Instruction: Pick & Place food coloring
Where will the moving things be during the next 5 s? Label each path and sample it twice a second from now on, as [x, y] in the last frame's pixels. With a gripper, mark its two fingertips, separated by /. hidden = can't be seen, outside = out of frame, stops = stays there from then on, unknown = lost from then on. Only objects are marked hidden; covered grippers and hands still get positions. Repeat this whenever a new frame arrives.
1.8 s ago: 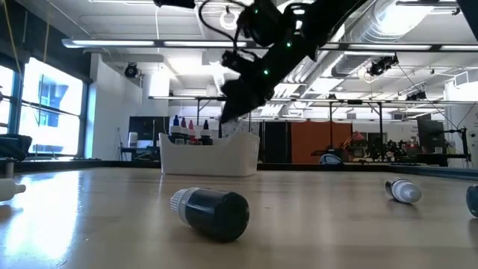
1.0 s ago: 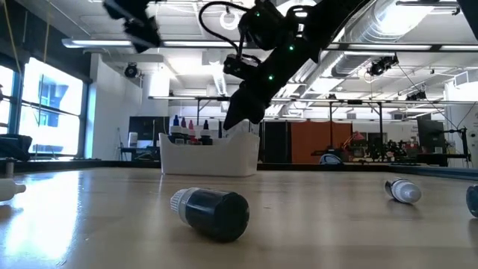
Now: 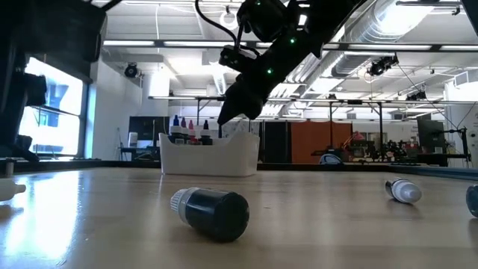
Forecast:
white food coloring bottle: [5, 190] [5, 190] [5, 190] hidden hidden hidden hidden [27, 162] [116, 148] hidden hidden
robot's left gripper: [2, 140]/outside outside outside outside [0, 182]/outside outside outside outside [129, 140]/[129, 144] [229, 134]/[231, 135] [227, 136]/[229, 138]
robot's right gripper: [221, 122]/[225, 117] [219, 122]/[222, 116] [207, 85]/[212, 77] [217, 77]/[222, 67] [216, 75]/[220, 65] [216, 75]/[220, 65] [213, 78]/[218, 67] [226, 75]/[231, 64] [267, 89]/[270, 79] [345, 116]/[348, 107] [333, 125]/[337, 118]

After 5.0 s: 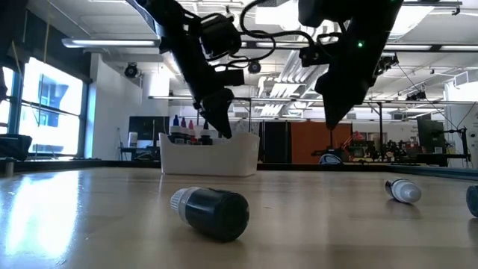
dark bottle with white cap: [403, 191] [403, 191] [403, 191] [394, 189] [379, 186] [278, 126] [226, 113] hidden hidden hidden hidden
robot's left gripper: [227, 136]/[229, 138] [195, 93]/[196, 90] [170, 68]/[169, 63] [174, 60]/[171, 53] [174, 60]/[172, 53] [180, 59]/[180, 57] [177, 50]/[180, 53] [176, 51]/[178, 54] [175, 56]/[177, 57] [184, 59]/[186, 59] [187, 64]/[189, 64]
robot's right gripper: [333, 125]/[337, 118] [325, 125]/[323, 125] [418, 129]/[371, 129] [421, 187]/[375, 180] [410, 208]/[385, 203] [254, 133]/[250, 129] [221, 125]/[224, 123] [227, 128]/[231, 125] [287, 87]/[283, 101] outside/[459, 128] outside

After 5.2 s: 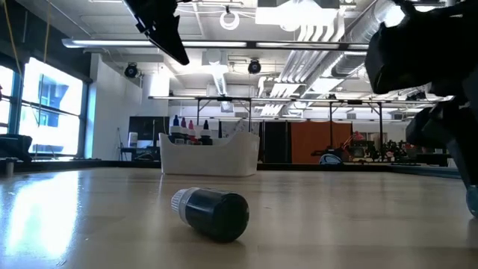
dark blue food coloring bottle: [474, 200] [472, 201] [309, 131] [239, 114] hidden hidden hidden hidden hidden hidden hidden
black bottle with ribbed cap: [211, 214] [211, 214] [211, 214] [211, 214] [211, 214] [211, 214] [211, 214] [210, 213] [215, 208] [249, 199] [255, 62]
robot's left gripper: [187, 64]/[189, 64] [187, 64]/[189, 64] [189, 61]/[190, 62] [190, 61]/[192, 62] [190, 61]/[191, 62] [211, 62]/[202, 47] [203, 134]/[155, 127] [237, 223]/[197, 230] [253, 232]/[225, 241] [283, 209]/[279, 210] [271, 70]/[276, 71]
robot's right gripper: outside outside [310, 136]/[305, 133] [231, 112]/[234, 111] [235, 130]/[239, 127] [269, 71]/[270, 77] [326, 74]/[320, 84] [315, 57]/[309, 69] [317, 58]/[310, 70] [317, 58]/[310, 70] [383, 74]/[374, 86]

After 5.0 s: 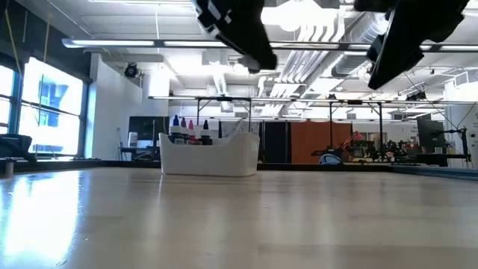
black bottle with ribbed cap: [255, 62] [236, 117] hidden hidden hidden hidden hidden hidden hidden hidden hidden
robot's left gripper: [271, 70]/[276, 71] [239, 116]/[244, 117] [231, 155]/[236, 156] [213, 123]/[217, 123] [216, 68]/[219, 67] [146, 21]/[146, 18] [137, 17]/[133, 10] [148, 45]/[144, 40] [158, 64]/[154, 59] [161, 90]/[158, 85] [156, 103]/[154, 99]
robot's right gripper: [383, 74]/[374, 86] [379, 62]/[374, 67] [392, 63]/[385, 70] [395, 62]/[387, 70] [402, 61]/[393, 70] [433, 30]/[422, 37] [397, 4]/[393, 10] [405, 27]/[396, 36] [405, 32]/[394, 39] [395, 42]/[386, 48] [395, 42]/[386, 48]

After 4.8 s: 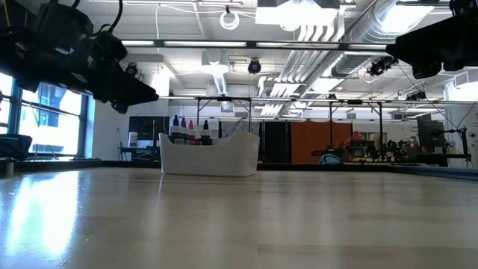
robot's left gripper: [159, 95]/[157, 91] [142, 106]/[140, 101] [121, 98]/[118, 92] [121, 88]/[118, 82] [122, 84]/[118, 79] [127, 81]/[124, 76] [128, 83]/[126, 78] [129, 80]/[127, 75] stops

